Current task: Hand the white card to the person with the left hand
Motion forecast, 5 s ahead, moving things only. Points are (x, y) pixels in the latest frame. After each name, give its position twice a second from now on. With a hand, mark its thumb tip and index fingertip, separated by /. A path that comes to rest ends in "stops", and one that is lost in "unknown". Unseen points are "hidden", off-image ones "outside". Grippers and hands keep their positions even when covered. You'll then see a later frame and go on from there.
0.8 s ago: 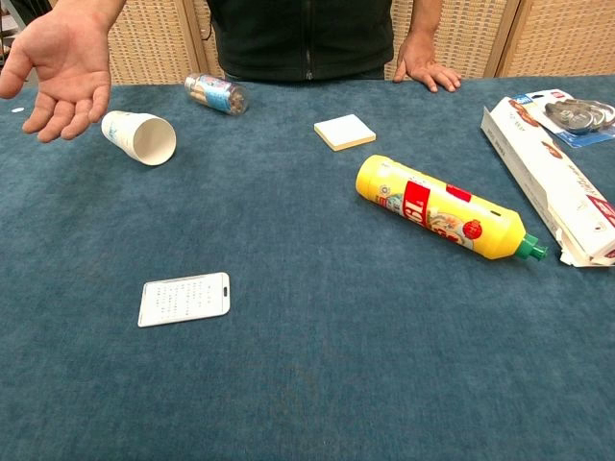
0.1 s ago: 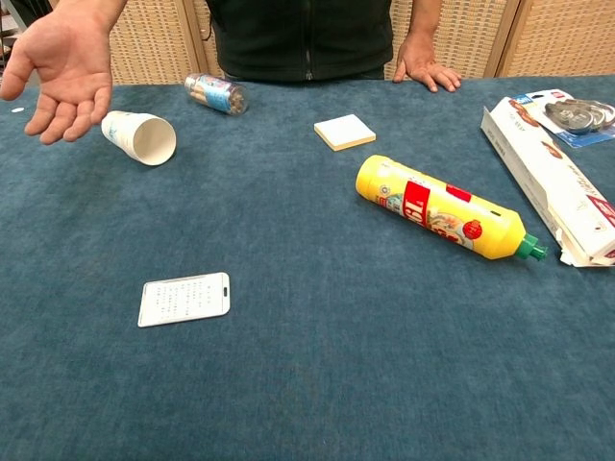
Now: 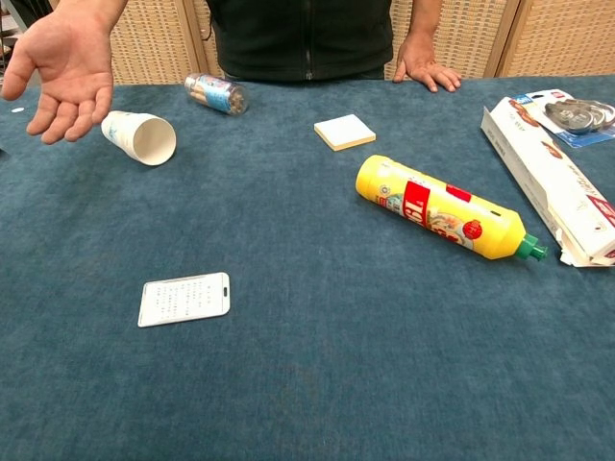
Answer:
white card: (185, 299) (185, 299) (185, 299) (185, 299) (185, 299) (182, 288) (199, 257) (149, 149) (43, 79) (9, 70) (25, 74)
robot hand: outside (144, 316)/(170, 249) (160, 318)/(182, 254) (166, 325)/(187, 263) (169, 329)/(186, 273) (164, 318)/(181, 265) (175, 288)/(199, 227) (127, 187)/(146, 116) outside outside outside
human hand on the left: (8, 97)/(31, 133) (9, 98)/(32, 133) (9, 100)/(33, 135) (9, 98)/(32, 132) (10, 97)/(32, 130) (12, 98)/(34, 131) (15, 100)/(37, 133) (15, 99)/(38, 131) (8, 86)/(27, 127) (3, 67)/(12, 123) (1, 61)/(4, 117)

